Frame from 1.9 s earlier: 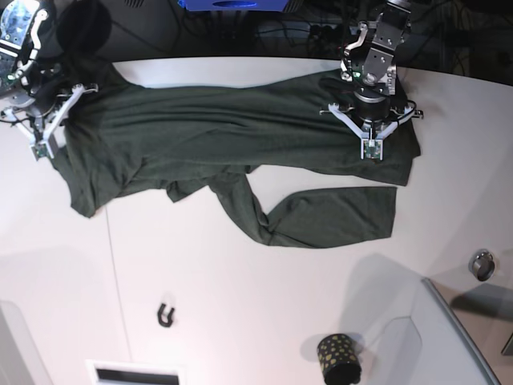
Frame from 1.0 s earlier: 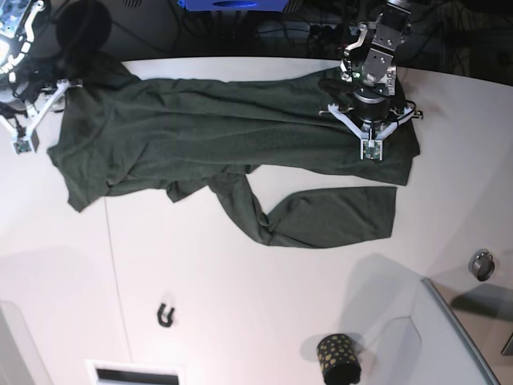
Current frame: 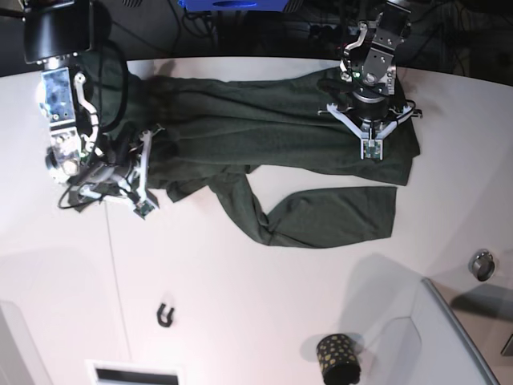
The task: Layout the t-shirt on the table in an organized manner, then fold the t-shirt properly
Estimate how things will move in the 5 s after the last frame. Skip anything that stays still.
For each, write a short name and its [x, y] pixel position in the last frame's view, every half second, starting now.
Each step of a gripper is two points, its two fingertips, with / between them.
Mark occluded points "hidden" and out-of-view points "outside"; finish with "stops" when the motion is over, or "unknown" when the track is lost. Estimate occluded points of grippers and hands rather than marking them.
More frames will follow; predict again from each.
dark green long-sleeved t-shirt: [224, 145] [228, 155] [231, 164] [235, 173] [235, 173] [235, 173] [233, 171] [231, 169] [228, 168] [226, 166] [223, 167]
robot's left gripper: [367, 139]/[366, 139] [365, 142]/[365, 142] [368, 155]/[367, 155] [366, 152]/[366, 152] [367, 148]/[367, 148] [367, 148]/[367, 148] [369, 148]/[368, 148] [368, 148]/[367, 148] [368, 152]/[368, 152] [362, 160]/[362, 160] [371, 111]/[370, 111]
robot's right gripper: [154, 170]/[153, 170] [195, 200]/[194, 200] [158, 237]/[154, 239] [118, 231]/[94, 239] [106, 223]/[97, 226] [99, 223]/[99, 223] [45, 199]/[45, 199] [70, 115]/[69, 115] [68, 86]/[63, 87] [73, 204]/[67, 206] [102, 205]/[102, 205]

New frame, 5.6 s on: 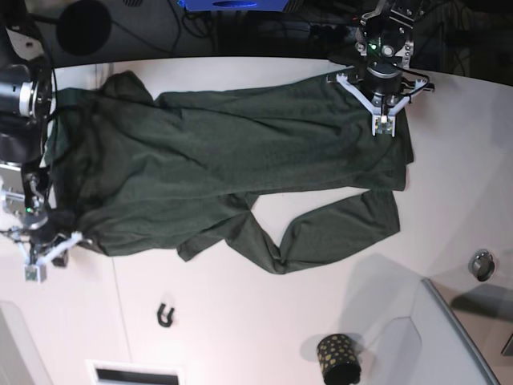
dark green long-sleeved t-shirt: [220, 168] [220, 168] [221, 167] [221, 167] [222, 166] [222, 166] [222, 166] [222, 163] [221, 152] stops
robot's left gripper: [378, 113]/[377, 112] [375, 110]/[374, 110] [413, 98]/[413, 98] [411, 121]/[410, 121] [409, 137]/[409, 137] [419, 139]/[419, 139] [423, 139]/[423, 139] [423, 138]/[423, 138] [421, 139]/[421, 139] [420, 138]/[420, 138] [422, 131]/[422, 131]
robot's right gripper: [66, 270]/[65, 270] [84, 207]/[83, 207] [87, 185]/[86, 185] [73, 212]/[73, 212] [49, 186]/[48, 186] [140, 99]/[110, 110] [170, 83]/[142, 93] [158, 93]/[145, 97] [123, 72]/[120, 73] [117, 73]/[114, 75] [115, 63]/[109, 65]

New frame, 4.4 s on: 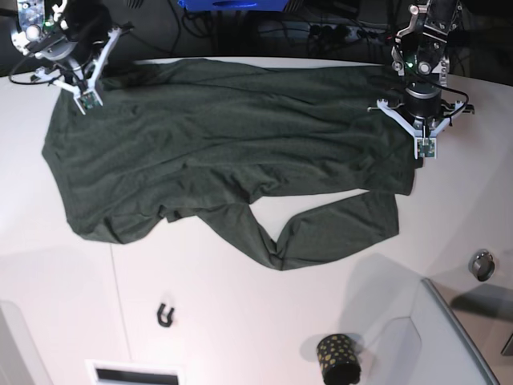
dark green long-sleeved t-shirt: [221, 151] [221, 151] [221, 150] [221, 150] [219, 155] [204, 164] [198, 166] stops
robot's left gripper: [421, 138]/[420, 138] [422, 131]/[422, 131] [424, 132]/[423, 132] [416, 151]/[416, 151] [413, 131]/[412, 131] [407, 161]/[407, 161] [394, 158]/[394, 158] [400, 161]/[399, 161] [402, 163]/[402, 163] [397, 160]/[397, 159] [397, 159]/[397, 159]
robot's right gripper: [115, 75]/[112, 76] [113, 65]/[110, 66] [134, 103]/[98, 126] [113, 241]/[111, 242] [114, 239]/[113, 239] [95, 245]/[93, 245] [87, 195]/[81, 197] [130, 85]/[94, 102] [156, 52]/[121, 64] [137, 56]/[103, 62] [120, 64]/[117, 64]

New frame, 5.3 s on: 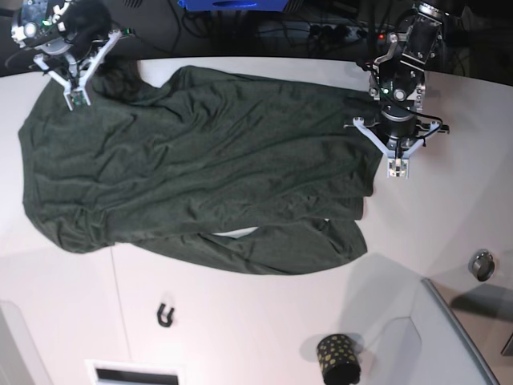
dark green long-sleeved t-shirt: [196, 167] [200, 172] [204, 178] [205, 179] [205, 179] [205, 179] [205, 179] [204, 177] [202, 172] [201, 171] [206, 170]
robot's left gripper: [393, 153]/[393, 153] [384, 159]/[384, 159] [386, 148]/[386, 148] [385, 150]/[384, 150] [385, 145]/[385, 145] [385, 144]/[385, 144] [385, 143]/[384, 143] [385, 144]/[384, 144] [385, 145]/[384, 145] [343, 165]/[342, 165] [336, 185]/[336, 185]
robot's right gripper: [108, 72]/[106, 72] [73, 137]/[71, 138] [113, 181]/[90, 192] [86, 153]/[50, 161] [99, 148]/[64, 160] [125, 144]/[91, 159] [118, 152]/[116, 153] [101, 147]/[99, 148] [96, 134]/[93, 135] [102, 124]/[99, 125] [108, 109]/[106, 110]

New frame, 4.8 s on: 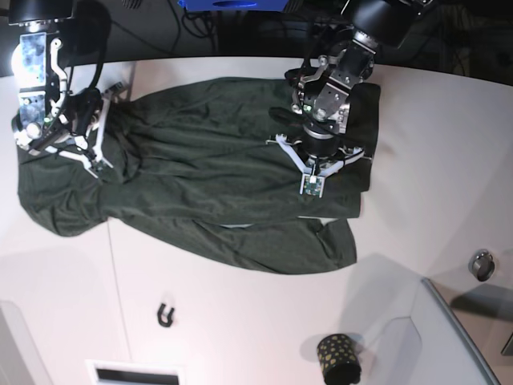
dark green long-sleeved t-shirt: [201, 171] [213, 168] [222, 165] stops
robot's left gripper: [318, 178]/[318, 178] [359, 178]/[359, 178] [363, 179]/[362, 179] [371, 178]/[371, 178] [367, 177]/[366, 177] [356, 165]/[355, 165] [360, 162]/[360, 162] [369, 160]/[369, 160] stops
robot's right gripper: [105, 121]/[103, 122] [85, 100]/[83, 101] [67, 100]/[65, 101] [19, 83]/[17, 84] outside [68, 138]/[65, 140] [149, 157]/[118, 186] [97, 93]/[63, 111] [96, 87]/[89, 90] [74, 112]/[72, 114] [151, 192]/[135, 205]

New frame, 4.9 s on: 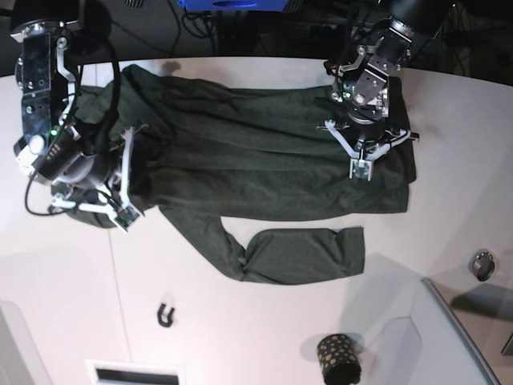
dark green long-sleeved t-shirt: [223, 162] [223, 162] [223, 162] [224, 163] [222, 164] [206, 164] [204, 164] [204, 164] stops
robot's left gripper: [369, 158]/[369, 158] [383, 172]/[383, 172] [387, 126]/[387, 126] [395, 111]/[395, 111] [409, 94]/[409, 94] [393, 123]/[392, 122] [395, 147]/[394, 147] [370, 165]/[369, 165] [370, 181]/[369, 181] [380, 180]/[380, 180] [386, 89]/[384, 89]
robot's right gripper: [134, 185]/[132, 187] [92, 165]/[52, 185] [47, 131]/[46, 132] [60, 129]/[59, 129] [61, 157]/[61, 157] [32, 161]/[32, 161] [111, 130]/[110, 130] [131, 102]/[131, 102] [107, 89]/[106, 90] [100, 106]/[99, 107] [104, 112]/[103, 112]

